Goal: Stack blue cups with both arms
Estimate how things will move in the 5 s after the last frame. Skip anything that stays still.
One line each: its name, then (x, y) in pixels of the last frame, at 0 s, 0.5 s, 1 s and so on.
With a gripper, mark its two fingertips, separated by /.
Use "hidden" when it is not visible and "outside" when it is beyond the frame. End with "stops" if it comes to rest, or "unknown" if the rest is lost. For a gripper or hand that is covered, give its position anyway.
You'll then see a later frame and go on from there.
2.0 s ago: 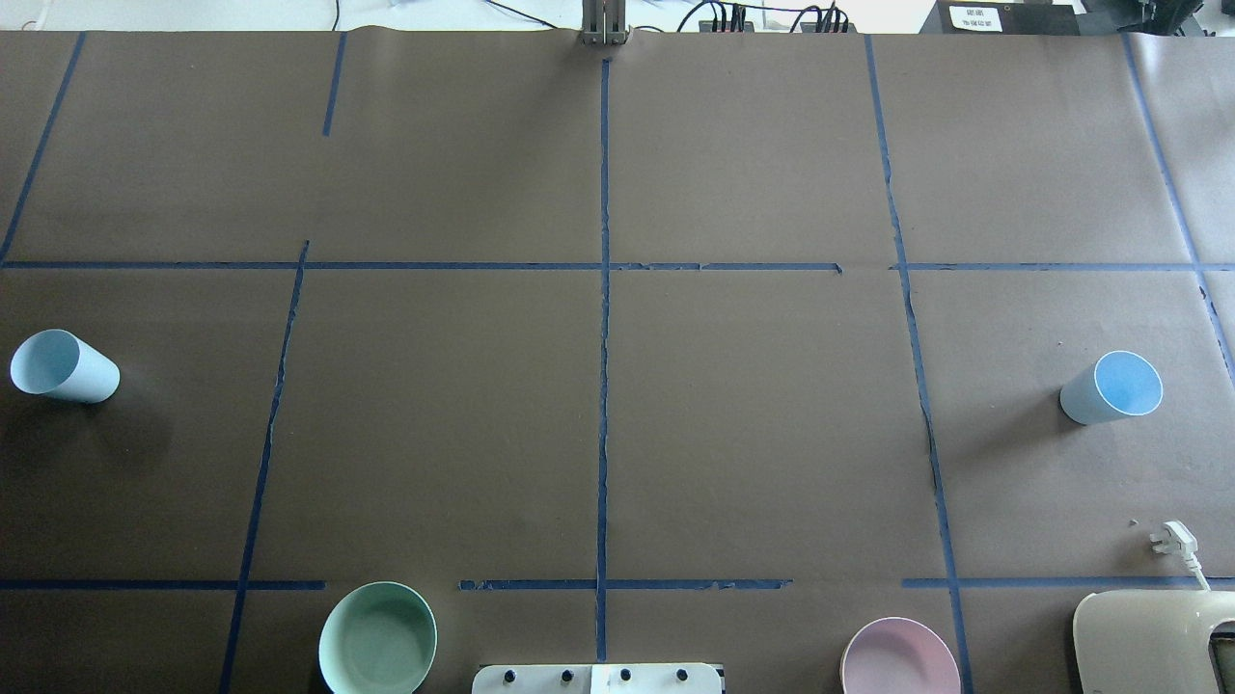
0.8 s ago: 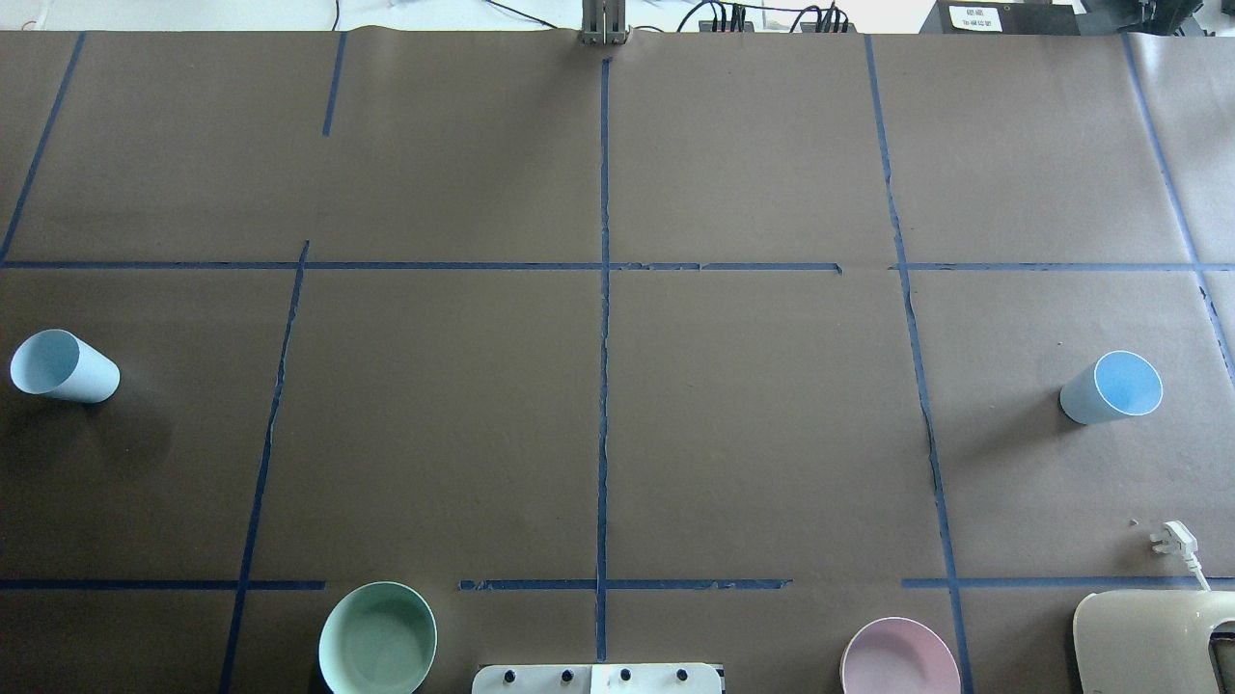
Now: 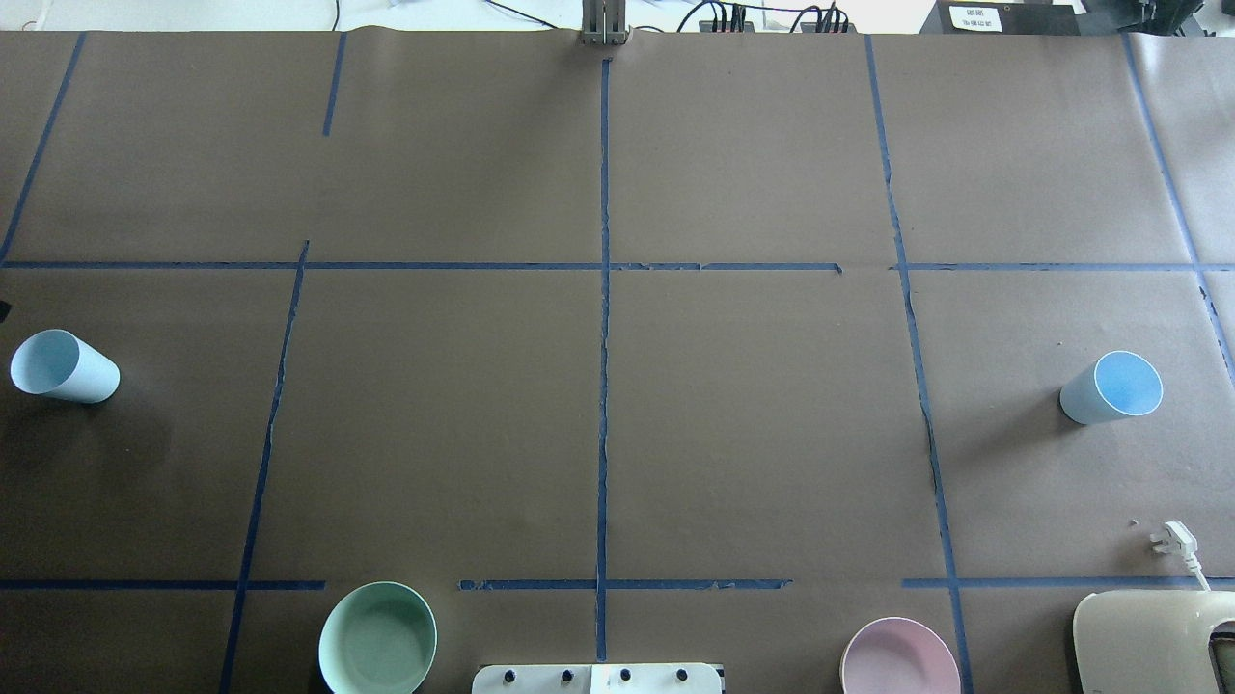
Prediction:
light blue cup: (64, 366) (64, 366) (64, 366) (68, 359) (135, 315) (299, 289) (518, 319) (602, 344) stops
robot's left gripper: outside/(5, 315) outside/(52, 339) (11, 351)/(73, 361) (49, 359)/(58, 360) (95, 326)/(97, 326) (280, 286)/(282, 286) (524, 331)/(526, 331) (576, 352)/(580, 352) (537, 347)/(602, 348) (403, 320)/(480, 330) (62, 237)/(136, 272)

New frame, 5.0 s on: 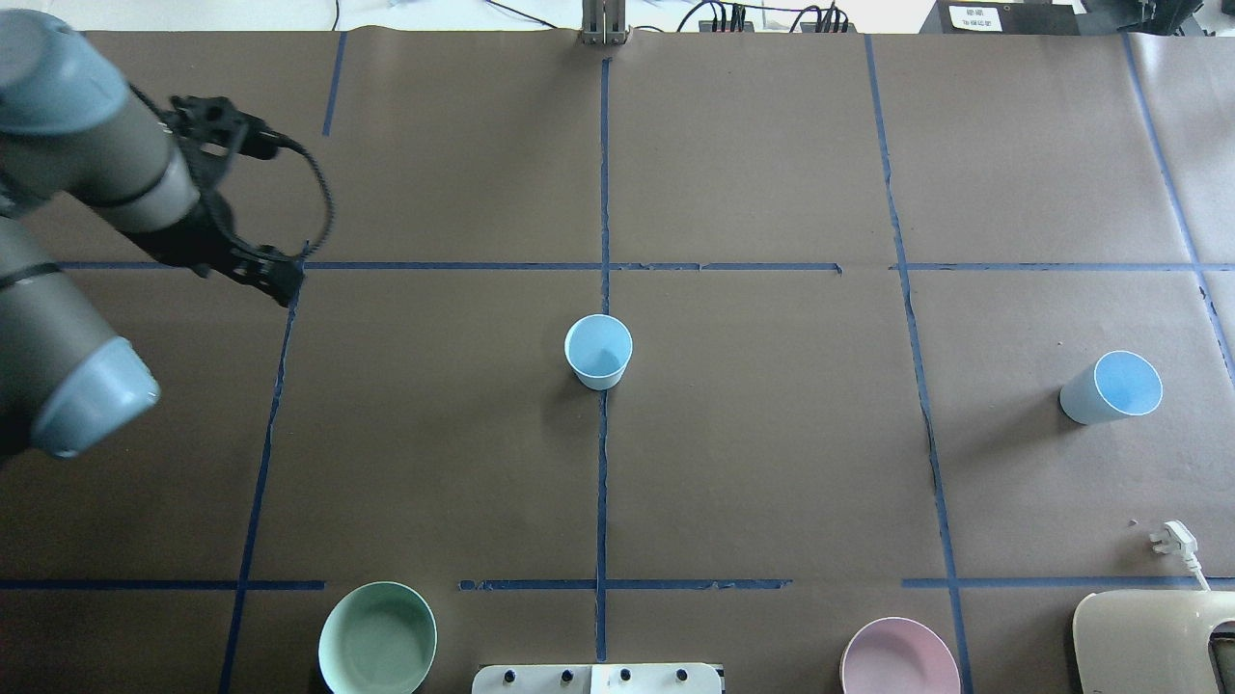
blue cup: (1111, 387) (1111, 387) (1111, 387) (1111, 387) (1111, 387) (1111, 387) (1105, 386) (1062, 357) (845, 307) (667, 302) (596, 316)
robot's left gripper: (49, 236)/(122, 270) outside outside outside outside outside outside outside outside stops
robot's right gripper: outside outside (1217, 362)/outside (1167, 377)/outside (1130, 380)/(1200, 376) (1109, 389)/(1167, 384) (1115, 392)/(1122, 391) (1057, 356)/(1059, 356) (840, 299)/(843, 300) (688, 321)/(691, 322) (624, 333)/(627, 334)

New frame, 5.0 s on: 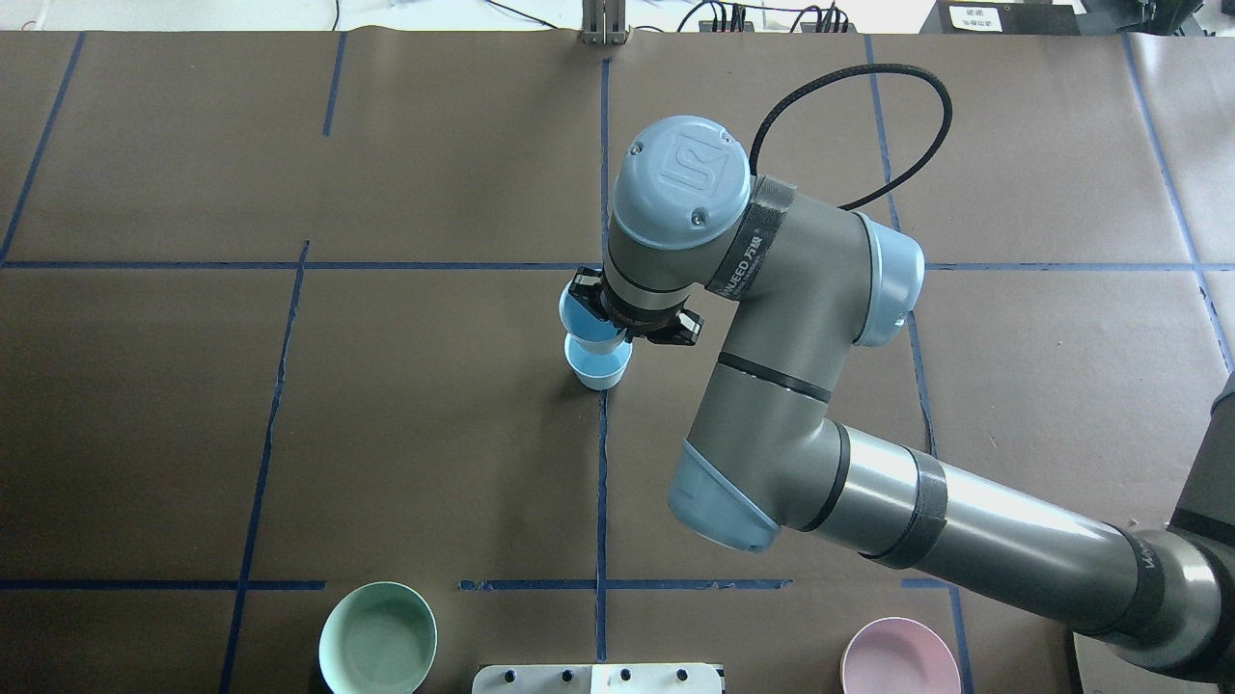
blue cup: (594, 316) (600, 344) stops
robot's right gripper: (624, 334)/(626, 335) (615, 348)/(630, 354) (596, 334)/(663, 356) (721, 290)/(799, 301) (1052, 262)/(1125, 252) outside outside outside stops

